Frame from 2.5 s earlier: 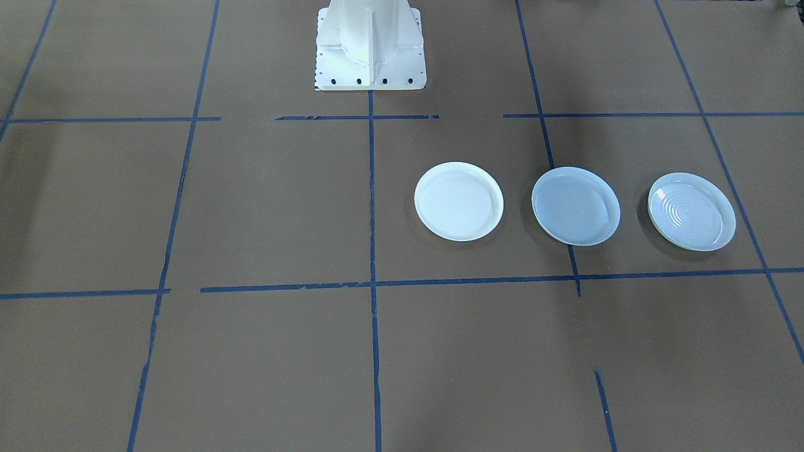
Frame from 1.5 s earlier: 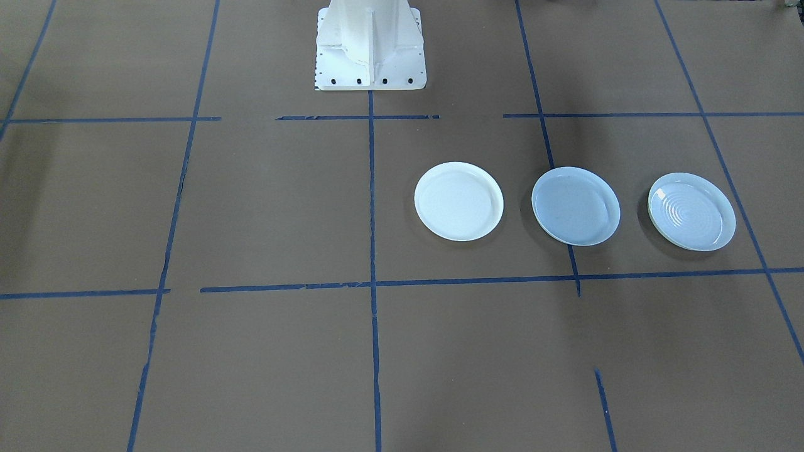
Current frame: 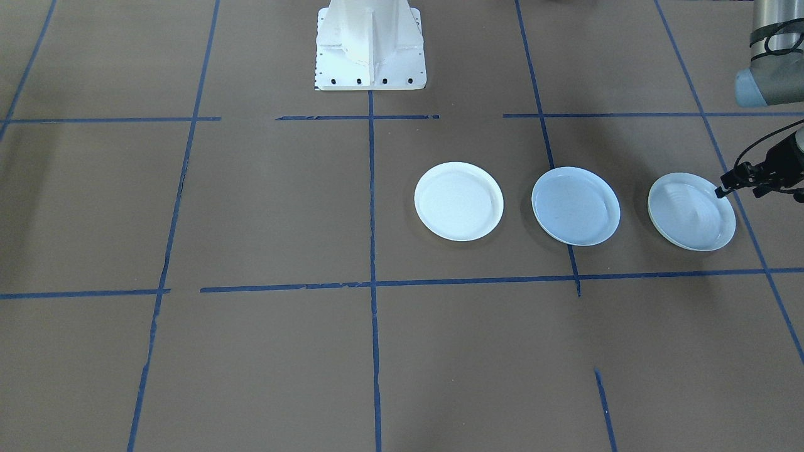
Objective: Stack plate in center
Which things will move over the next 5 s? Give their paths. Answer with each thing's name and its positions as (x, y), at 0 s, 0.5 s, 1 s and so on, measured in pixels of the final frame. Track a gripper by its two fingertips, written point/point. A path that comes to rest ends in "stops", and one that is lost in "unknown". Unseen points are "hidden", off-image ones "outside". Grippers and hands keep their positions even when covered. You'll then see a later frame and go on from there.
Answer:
light blue plate: (691, 211) (690, 208) (688, 206) (687, 203) (673, 192) (683, 197) (653, 201) (613, 204) (585, 206) (582, 206) (578, 206)
gripper: (717, 193)/(724, 181) (718, 196)/(722, 187) (718, 198)/(721, 192) (719, 201)/(720, 198) (708, 188)/(710, 186) (719, 188)/(720, 186) (688, 190)/(689, 187) (647, 192)/(649, 189) (609, 194)/(611, 190) (577, 194)/(580, 187) (544, 194)/(549, 185)

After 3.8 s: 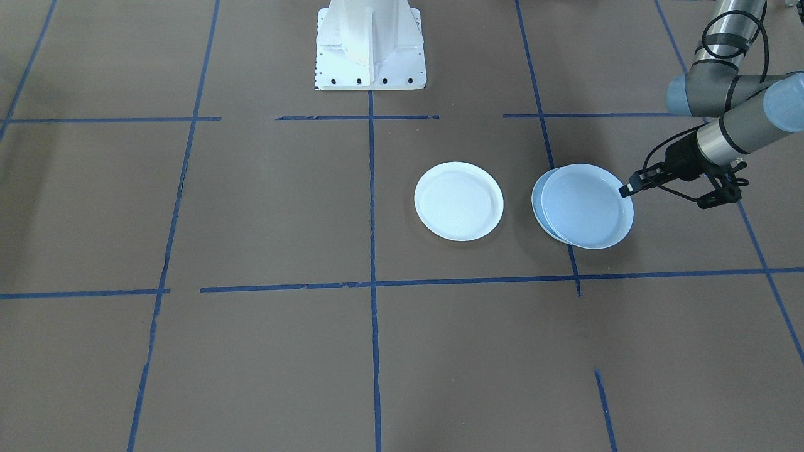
white plate: (459, 201) (459, 201) (459, 201) (459, 201) (459, 201) (459, 201) (457, 201) (461, 202) (488, 207) (521, 202) (554, 194)
gripper: (621, 193)/(622, 191) (588, 194)/(591, 188) (555, 194)/(560, 186) (523, 195)/(529, 183) (491, 199)/(495, 187) (484, 197)/(488, 185) (487, 193)/(489, 186) (496, 191)/(496, 188) (524, 197)/(525, 195) (556, 193)/(558, 190) (589, 186)/(591, 183)

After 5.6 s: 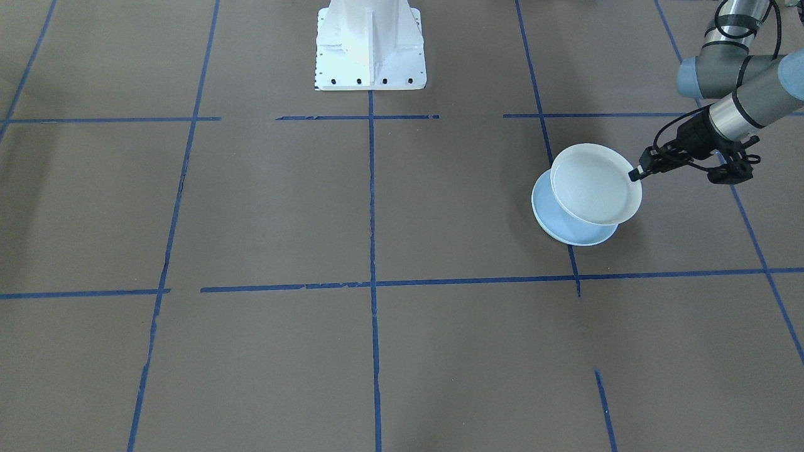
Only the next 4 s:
white plate: (595, 185) (586, 194) (577, 203) stops
gripper: (629, 177)/(631, 175) (624, 182)/(630, 174) (623, 185)/(633, 173) (668, 181)/(677, 166) (712, 176)/(722, 159) (754, 172)/(763, 153) outside outside outside

